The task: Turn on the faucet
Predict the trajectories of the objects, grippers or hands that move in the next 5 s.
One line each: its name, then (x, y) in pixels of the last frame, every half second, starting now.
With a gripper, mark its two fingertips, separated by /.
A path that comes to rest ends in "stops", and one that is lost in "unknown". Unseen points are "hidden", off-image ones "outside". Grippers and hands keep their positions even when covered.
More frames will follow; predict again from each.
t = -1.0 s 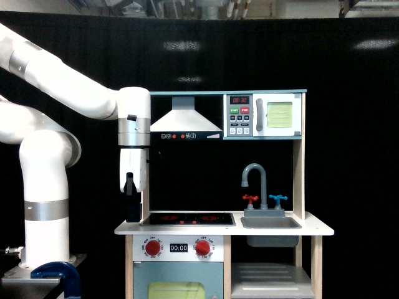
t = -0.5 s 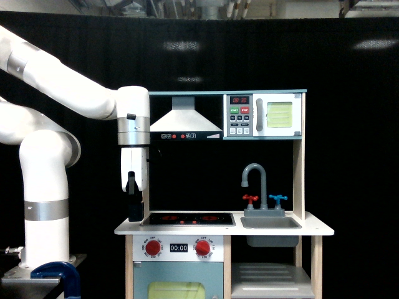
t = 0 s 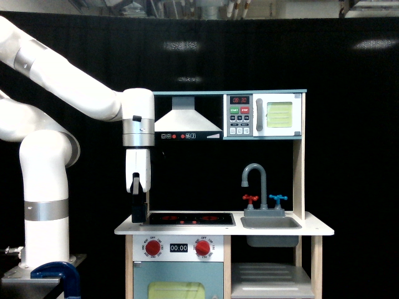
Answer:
gripper: (141, 215)/(138, 219) (142, 212)/(140, 218) (158, 209)/(168, 214) (177, 193)/(204, 197) (182, 188)/(212, 191) (180, 186)/(211, 187) (178, 183)/(209, 184) (176, 183)/(207, 183) (175, 178)/(206, 178) (176, 174)/(206, 174) (177, 173)/(205, 174)

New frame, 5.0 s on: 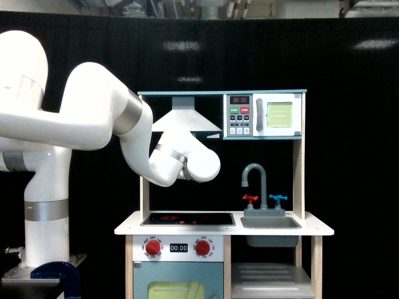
gray curved faucet spout: (256, 183) (256, 183) (256, 183) (256, 183) (256, 183) (256, 183) (256, 183) (256, 183) (260, 183) (264, 184) (266, 184)
gripper: (177, 173)/(205, 174) (182, 178)/(210, 178) (189, 180)/(216, 181) (196, 182)/(223, 182) (202, 184)/(228, 185) (204, 184)/(230, 184) (211, 183)/(237, 183) (218, 184)/(244, 184) (226, 184)/(253, 185) (236, 185)/(263, 185) (237, 185)/(265, 185)

